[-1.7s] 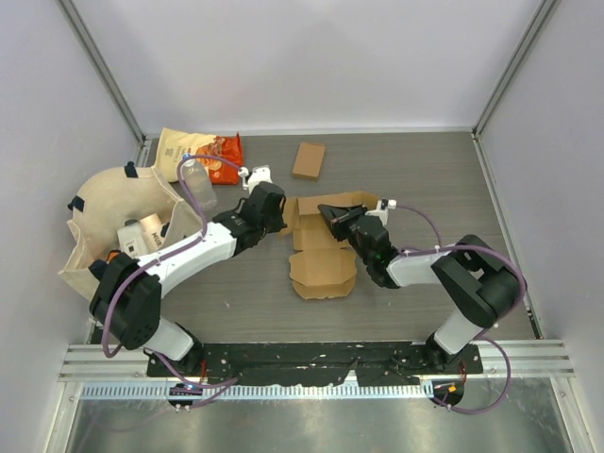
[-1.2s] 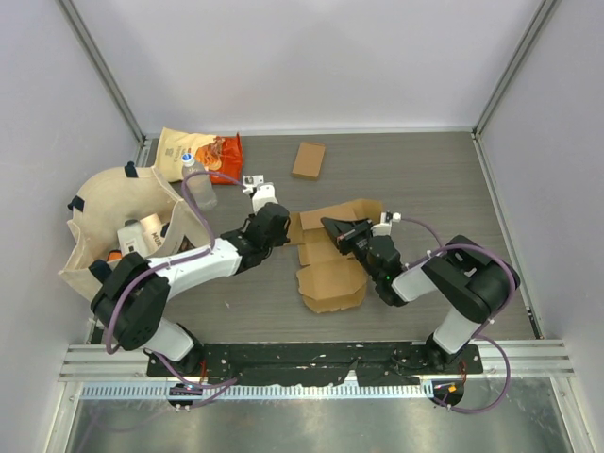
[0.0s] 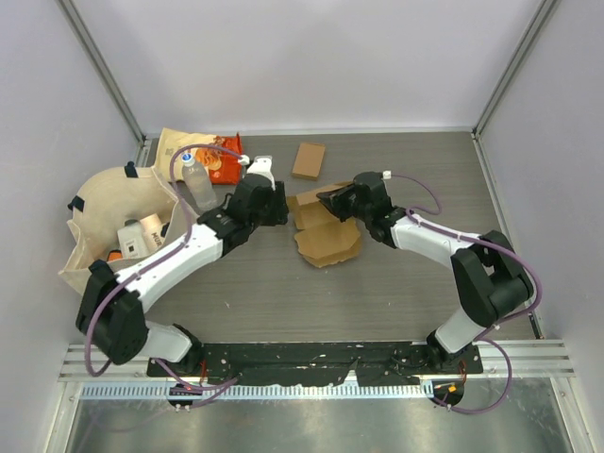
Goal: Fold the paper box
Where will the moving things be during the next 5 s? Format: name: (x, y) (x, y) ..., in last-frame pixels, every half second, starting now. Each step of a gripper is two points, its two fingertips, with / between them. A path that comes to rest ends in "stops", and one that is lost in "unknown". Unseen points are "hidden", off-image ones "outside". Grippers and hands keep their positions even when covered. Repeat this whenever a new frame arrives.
brown foldable cardboard box: (326, 225) (326, 229) (326, 233) (326, 233) (325, 235) (324, 238) (325, 244) (327, 251) (330, 254) (331, 255) (335, 252)
robot's left gripper: (273, 208)/(288, 209) (289, 230)/(302, 231) (266, 215)/(289, 213) (275, 218)/(281, 218) (286, 219)/(287, 219) (289, 217)/(290, 217) (300, 225)/(300, 225) (317, 242)/(317, 242) (305, 239)/(321, 240) (293, 241)/(306, 245) (304, 238)/(312, 241)
robot's right gripper: (319, 197)/(319, 197) (320, 203)/(320, 204) (323, 205)/(323, 205) (323, 204)/(324, 204) (326, 208)/(326, 209) (326, 213)/(326, 213) (327, 215)/(327, 215) (330, 221)/(330, 221) stops

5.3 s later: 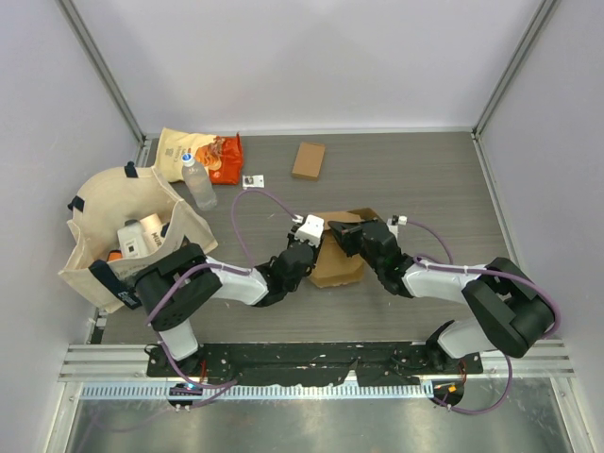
brown foldable cardboard box: (339, 249) (334, 252) (333, 254) (329, 253) (322, 258) (323, 259) (323, 259) (318, 262) (316, 260) stops
robot's left gripper: (305, 235)/(315, 239) (306, 229)/(308, 230) (302, 225)/(303, 225) (298, 224)/(306, 225) (289, 230)/(307, 233) (289, 239)/(303, 241) (289, 237)/(303, 239) (294, 235)/(296, 236) (291, 234)/(292, 234) (288, 230)/(290, 230) (284, 230)/(286, 230)
robot's right gripper: (329, 224)/(329, 225) (328, 225)/(328, 226) (324, 224)/(324, 225) (322, 224)/(322, 224) (319, 227)/(319, 227) (317, 223)/(319, 235) (354, 230)/(371, 238) (333, 227)/(350, 230) (328, 225)/(339, 232) (317, 218)/(318, 219) (325, 213)/(335, 221)

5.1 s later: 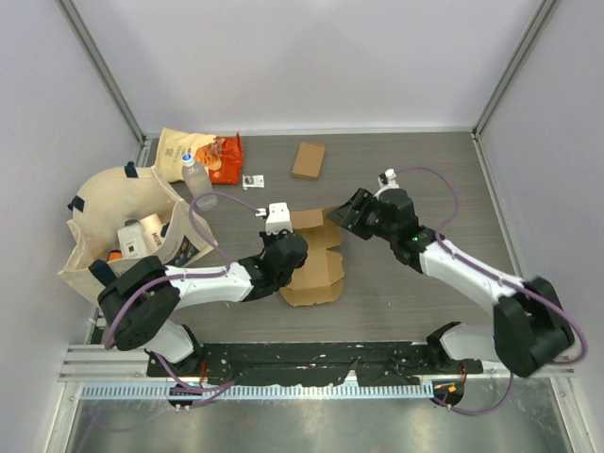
robot's left gripper: (283, 231)/(285, 231) (280, 231)/(281, 231) (279, 231)/(281, 231) (281, 232)/(282, 232) (280, 235)/(282, 235) (282, 233)/(284, 233) (286, 231)/(287, 231) (286, 236)/(289, 236) (276, 241)/(286, 242) (309, 249)/(324, 257) (326, 251)/(328, 252)
robot's right gripper: (328, 216)/(340, 223) (344, 246)/(344, 246) (334, 233)/(334, 233) (322, 241)/(322, 241) (347, 240)/(360, 239) (352, 242)/(361, 239) (336, 246)/(336, 246) (333, 253)/(334, 254) (335, 251)/(335, 251) (330, 250)/(330, 250) (329, 250)/(329, 251)

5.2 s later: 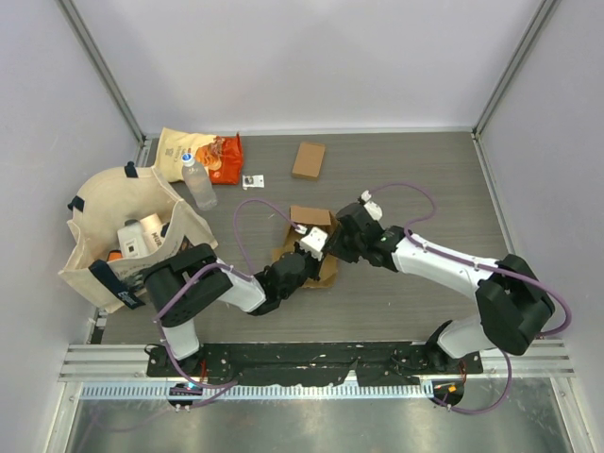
brown foldable cardboard box: (308, 248) (303, 249) (302, 249) (298, 248) (293, 246) (291, 245) (291, 245) (292, 247) (292, 246) (284, 247) (288, 251)
robot's left gripper: (325, 249)/(326, 250) (317, 253)/(318, 254) (307, 250)/(309, 251) (304, 248)/(305, 249) (288, 242)/(301, 248) (261, 210)/(282, 212) (267, 182)/(280, 183) (280, 198)/(289, 200) (283, 199)/(289, 199) (291, 202)/(297, 202) (287, 192)/(300, 192)
robot's right gripper: (325, 247)/(333, 252) (336, 240)/(352, 238) (324, 240)/(340, 229) (311, 235)/(322, 218) (299, 240)/(309, 223) (297, 231)/(306, 216) (291, 231)/(301, 217) (293, 224)/(299, 217) (296, 217)/(297, 216) (296, 222)/(304, 216) (305, 241)/(327, 226)

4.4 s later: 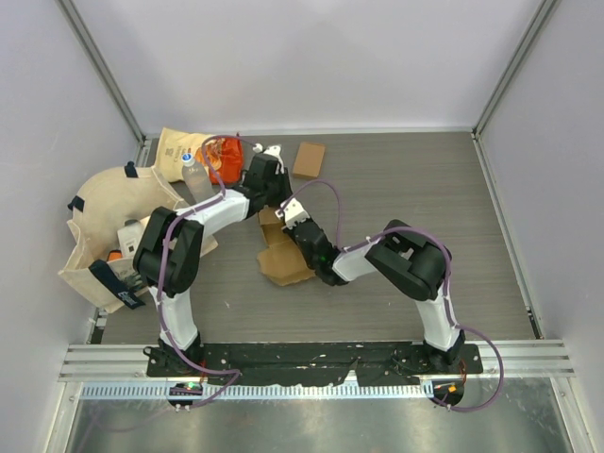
brown foldable cardboard box: (284, 246) (287, 251) (290, 255) (288, 252) (287, 249) (293, 244) (305, 239) (318, 234) (328, 228) (337, 221) (339, 219)
robot's left gripper: (290, 200)/(295, 199) (289, 193)/(301, 193) (263, 206)/(278, 207) (301, 281)/(311, 299) (299, 285)/(304, 298) (326, 230)/(327, 230) (313, 198)/(313, 197) (312, 206)/(312, 205) (279, 203)/(306, 183) (248, 163)/(277, 155) (238, 180)/(266, 180)
robot's right gripper: (296, 219)/(301, 216) (305, 240)/(326, 225) (330, 242)/(352, 243) (353, 244)/(375, 250) (368, 239)/(389, 246) (369, 251)/(392, 254) (318, 230)/(345, 218) (325, 217)/(341, 209) (339, 206)/(340, 206) (369, 201)/(369, 201) (364, 206)/(365, 205)

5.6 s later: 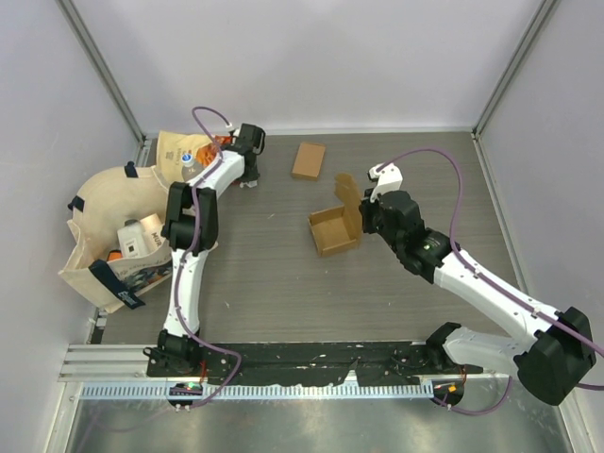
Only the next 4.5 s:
brown foldable cardboard box: (337, 222) (341, 222) (332, 225) (315, 226) (311, 232) stops
small white packet: (248, 182) (259, 189) (298, 203) (320, 229) (306, 243) (316, 243) (315, 247) (309, 253) stops
robot's left gripper: (242, 181)/(250, 180) (243, 178)/(247, 177) (306, 211)/(309, 210) (317, 226)/(322, 224) (265, 219)/(291, 215) (263, 208)/(290, 211) (272, 206)/(297, 216) (288, 209)/(295, 214) (297, 209)/(301, 212) (297, 214)/(298, 215)
robot's right gripper: (362, 207)/(363, 207) (358, 211)/(358, 211) (350, 210)/(350, 210) (335, 206)/(335, 206) (326, 209)/(326, 208) (324, 216)/(325, 215) (327, 212)/(328, 212) (326, 211)/(327, 211) (326, 211)/(327, 210) (327, 207)/(339, 201)

